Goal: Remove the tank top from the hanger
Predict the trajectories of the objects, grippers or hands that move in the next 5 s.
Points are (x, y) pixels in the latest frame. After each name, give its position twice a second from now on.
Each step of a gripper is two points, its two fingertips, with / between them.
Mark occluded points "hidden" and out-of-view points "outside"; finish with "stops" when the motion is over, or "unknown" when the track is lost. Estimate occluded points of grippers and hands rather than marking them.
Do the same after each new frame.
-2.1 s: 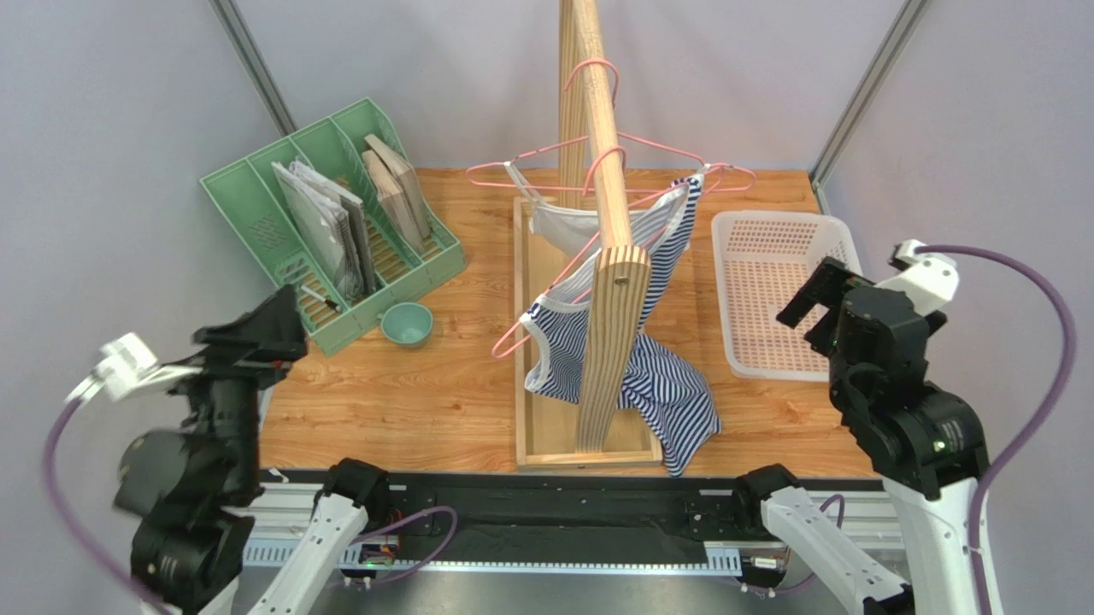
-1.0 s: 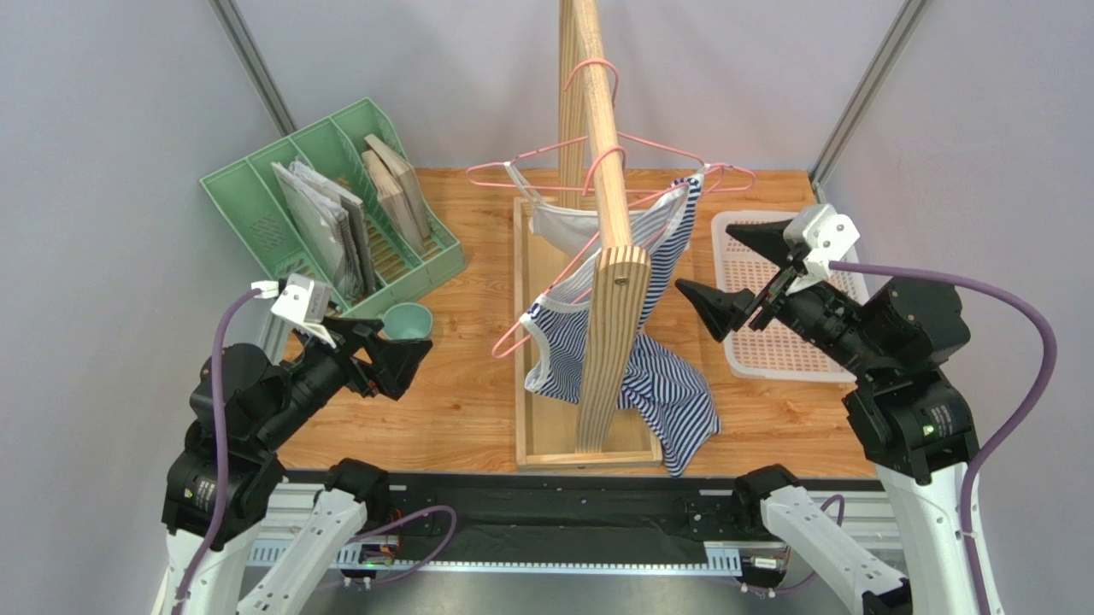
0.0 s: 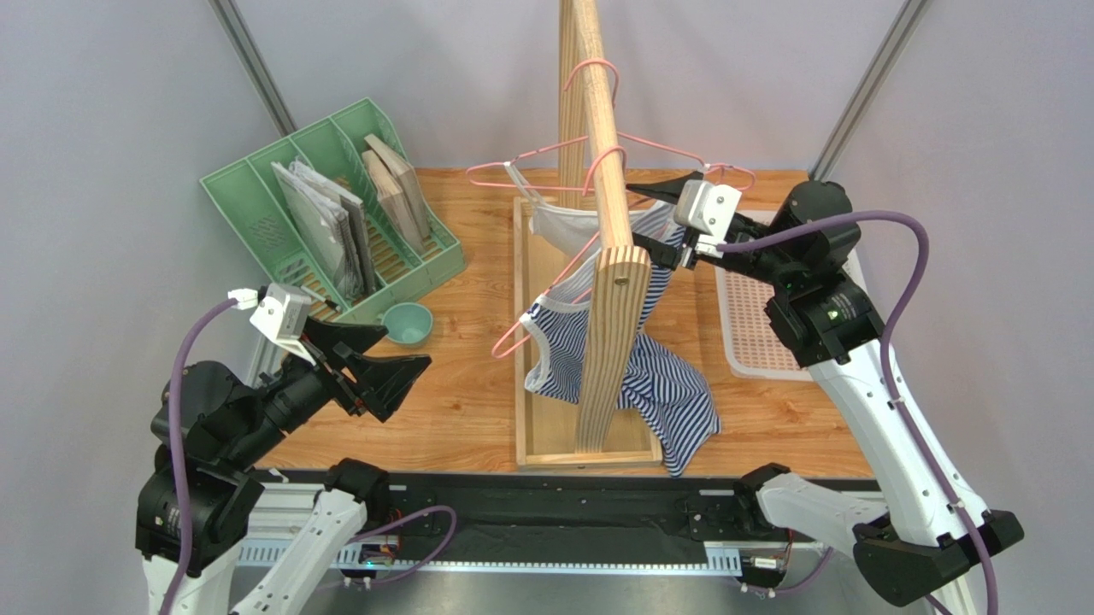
blue and white striped tank top: (622, 347) (620, 343) (612, 327) (620, 334) (629, 349) (631, 354) (633, 356) (631, 357) (630, 357) (628, 355) (611, 349)
pink wire hanger: (607, 244) (609, 241) (614, 218) (636, 231) (653, 259) (653, 274) (655, 281) (655, 283) (659, 288) (668, 292) (674, 297)
robot's left gripper: (389, 328)/(429, 352) (391, 329)/(429, 353) (383, 331)/(421, 357) (418, 322)/(435, 358) (474, 265)/(484, 279) (555, 258)/(577, 270) (554, 249)/(581, 259) (566, 247)/(593, 257) (580, 254)/(580, 254) (564, 247)/(564, 247) (494, 238)/(494, 238)
robot's right gripper: (613, 223)/(627, 186) (618, 194)/(621, 188) (646, 177)/(646, 177) (681, 207)/(681, 207) (695, 237)/(695, 237) (688, 253)/(688, 253) (689, 260)/(689, 260) (687, 262)/(687, 262) (689, 266)/(689, 266) (705, 270)/(705, 270) (712, 278)/(712, 278)

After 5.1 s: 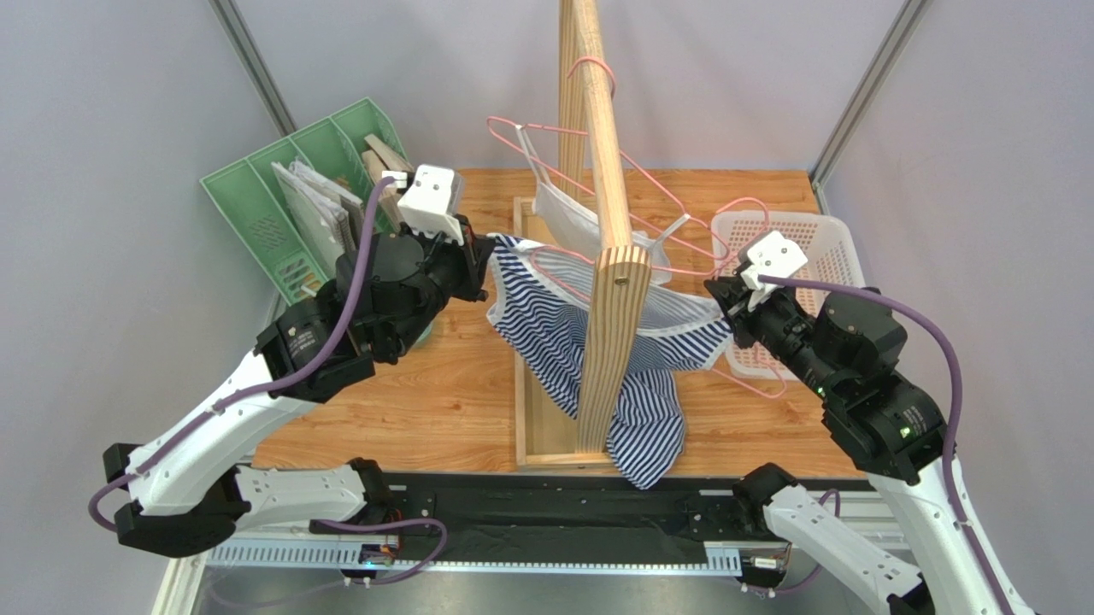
blue and white striped tank top: (609, 349) (614, 370) (642, 396) stops
pink wire hanger: (675, 297) (660, 294) (638, 287) (628, 308) (627, 317) (626, 317) (624, 312) stops
robot's left gripper: (493, 239)/(493, 239) (507, 280)/(513, 282) (378, 275)/(424, 299) (531, 269)/(557, 313) (572, 295)/(585, 331) (583, 323)/(583, 323) (578, 317)/(578, 317) stops
robot's right gripper: (711, 279)/(711, 279) (695, 274)/(695, 274) (680, 260)/(680, 260) (671, 282)/(671, 282) (668, 291)/(668, 291) (666, 291)/(666, 291) (659, 296)/(677, 273) (736, 299)/(795, 312) (686, 358)/(724, 365) (689, 351)/(694, 352) (698, 358)/(699, 358)

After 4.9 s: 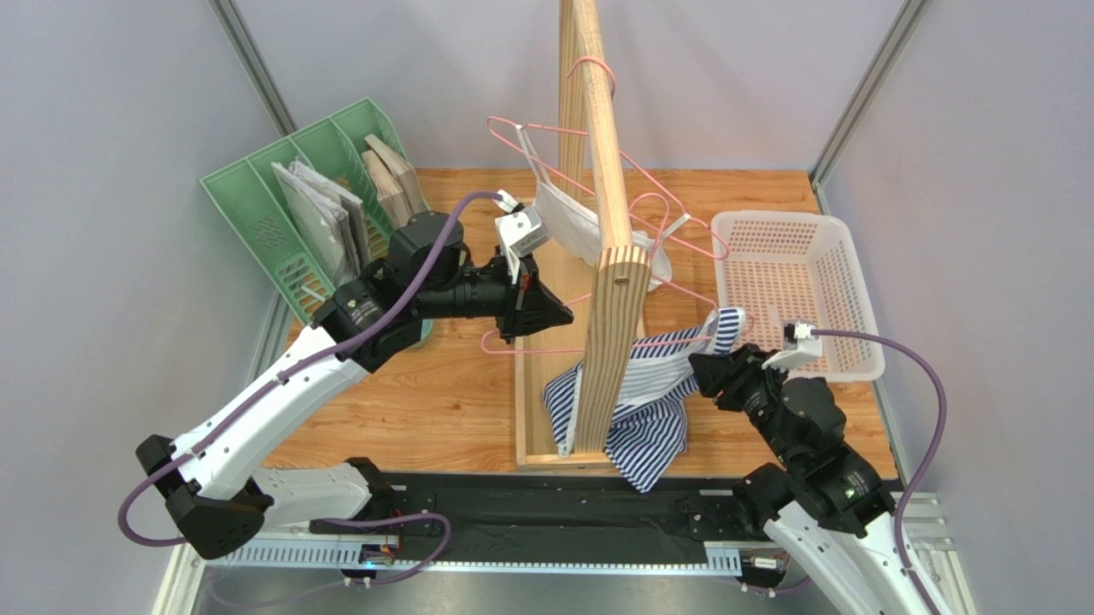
blue and white striped tank top: (641, 391) (651, 392) (677, 394) (679, 393) (679, 393) (669, 393) (653, 394) (632, 409) (619, 416) (619, 413) (634, 401)
pink wire hanger: (619, 309) (615, 313) (616, 307) (617, 276) (583, 241) (578, 243) (581, 233) (588, 239) (578, 240) (581, 236) (588, 232)
robot's left gripper: (573, 317)/(573, 317) (565, 319)/(565, 319) (562, 326)/(562, 326) (581, 273)/(581, 273) (528, 258)/(528, 258) (520, 269)/(520, 269) (489, 258)/(509, 272) (464, 275)/(486, 291) (420, 294)/(445, 312) (405, 305)/(430, 323) (406, 306)/(430, 323)
robot's right gripper: (691, 357)/(704, 359) (744, 370)/(744, 370) (788, 382)/(788, 382) (781, 371)/(781, 371) (785, 370)/(785, 370) (754, 353)/(754, 353) (661, 350)/(664, 349) (588, 411)/(630, 404) (565, 409)/(612, 397) (573, 401)/(607, 394) (605, 375)/(605, 375)

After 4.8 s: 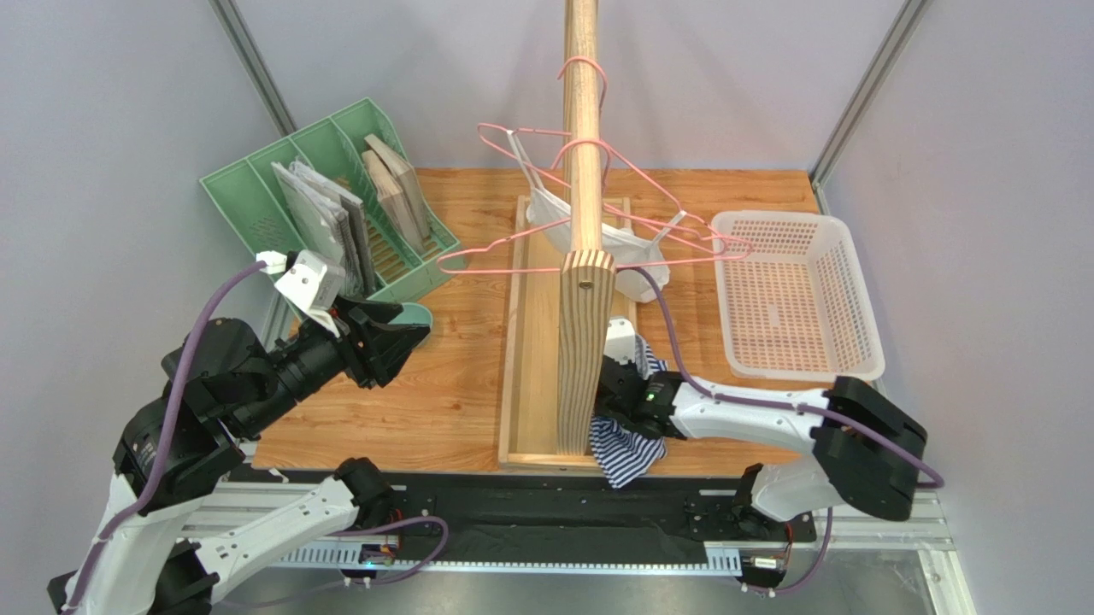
blue and white striped tank top: (627, 415) (647, 377) (724, 326) (845, 254) (877, 215) (782, 304) (785, 316) stops
robot's left gripper: (406, 306)/(430, 323) (409, 309)/(433, 326) (415, 312)/(438, 327) (428, 310)/(451, 325) (431, 313)/(453, 329) (437, 319)/(458, 334) (443, 325)/(462, 340) (435, 329)/(453, 345) (417, 340)/(434, 358) (400, 352)/(417, 371) (414, 353)/(430, 372)
robot's right gripper: (604, 391)/(604, 391) (621, 358)/(622, 358) (712, 311)/(713, 311) (849, 237)/(850, 238) (898, 136)/(898, 136) (809, 283)/(810, 283) (790, 288)/(803, 294) (770, 278)/(817, 296) (751, 214)/(798, 230) (716, 194)/(749, 175) (705, 230)/(716, 191)

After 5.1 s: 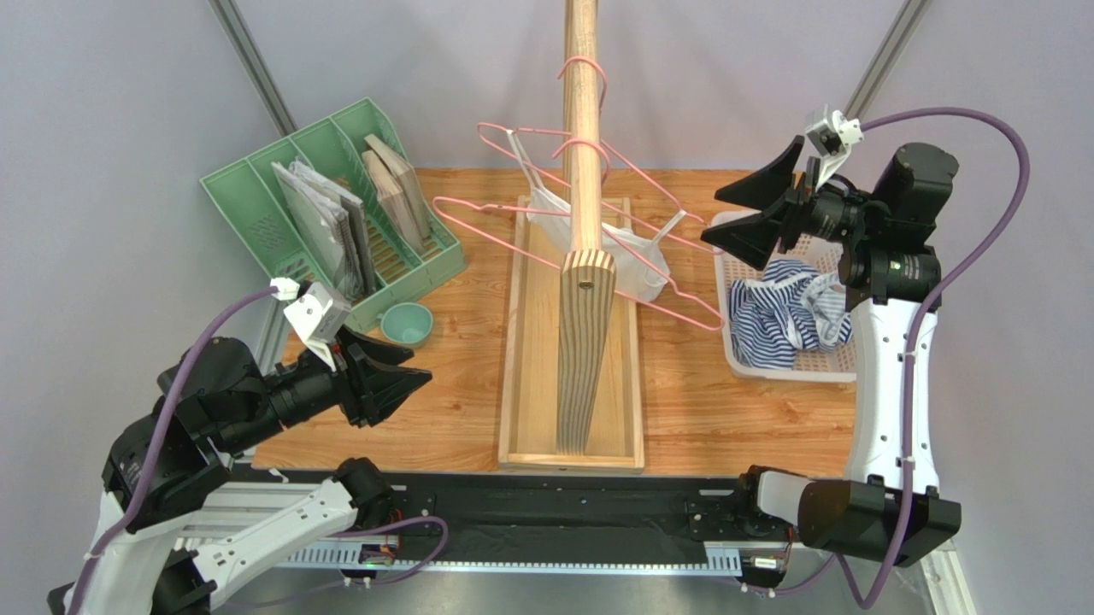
white tank top: (597, 237) (597, 237) (593, 236) (591, 229) (578, 219) (578, 227) (597, 247) (586, 284) stops
pink wire hanger: (597, 167) (597, 167) (590, 162) (588, 151) (595, 118) (602, 126) (614, 155) (562, 229) (557, 239) (552, 241) (549, 244)
robot's left gripper: (416, 352)/(433, 370) (416, 352)/(433, 370) (413, 353)/(430, 371) (404, 356)/(421, 374) (392, 359)/(409, 378) (390, 363)/(406, 382) (381, 361)/(399, 377) (395, 361)/(409, 359) (462, 305)/(484, 300) (480, 276)/(496, 273) (473, 253)/(487, 250)
robot's right gripper: (704, 232)/(718, 192) (680, 232)/(692, 208) (660, 222)/(661, 222) (663, 211)/(663, 211) (671, 186)/(671, 186) (670, 207)/(670, 207) (677, 225)/(677, 225) (632, 281)/(632, 281) (626, 293)/(626, 293) stops

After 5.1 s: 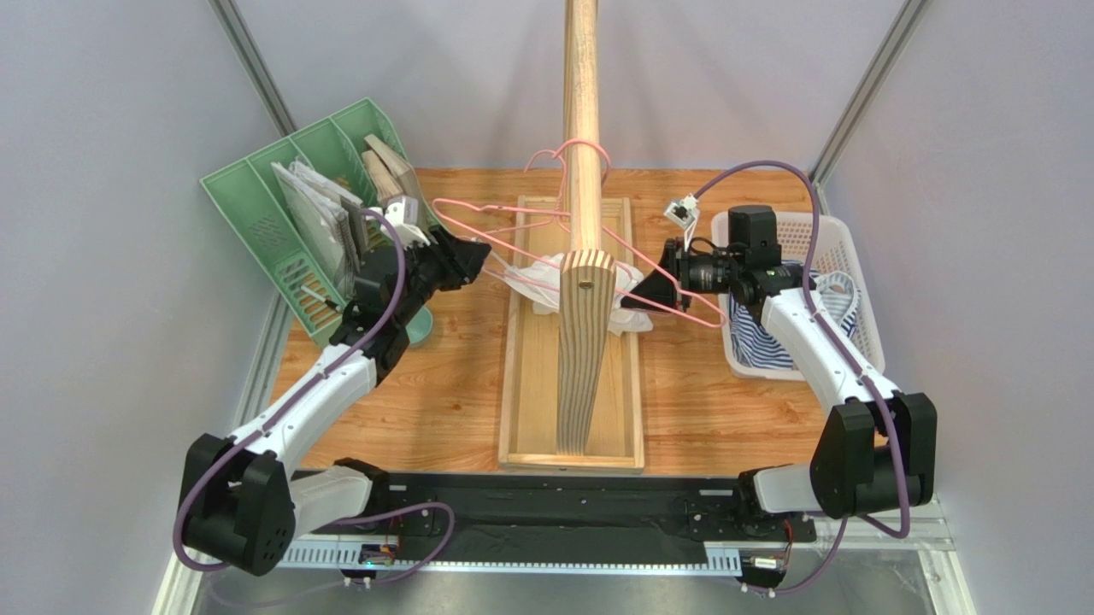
pink wire hanger: (581, 237) (581, 237) (581, 236) (581, 237) (581, 237) (581, 237) (581, 237) (578, 240) (570, 249) (597, 289) (564, 287)
white tank top: (579, 289) (579, 289) (571, 289) (566, 295) (564, 301) (567, 305) stops
robot's left gripper: (472, 248)/(487, 245) (476, 250)/(484, 248) (450, 241)/(450, 241) (430, 245)/(430, 245) (464, 276)/(464, 276) (555, 342)/(555, 342) (539, 345)/(551, 344) (493, 303)/(510, 301) (510, 239)/(525, 237) (476, 279)/(489, 276) (468, 266)/(476, 256)

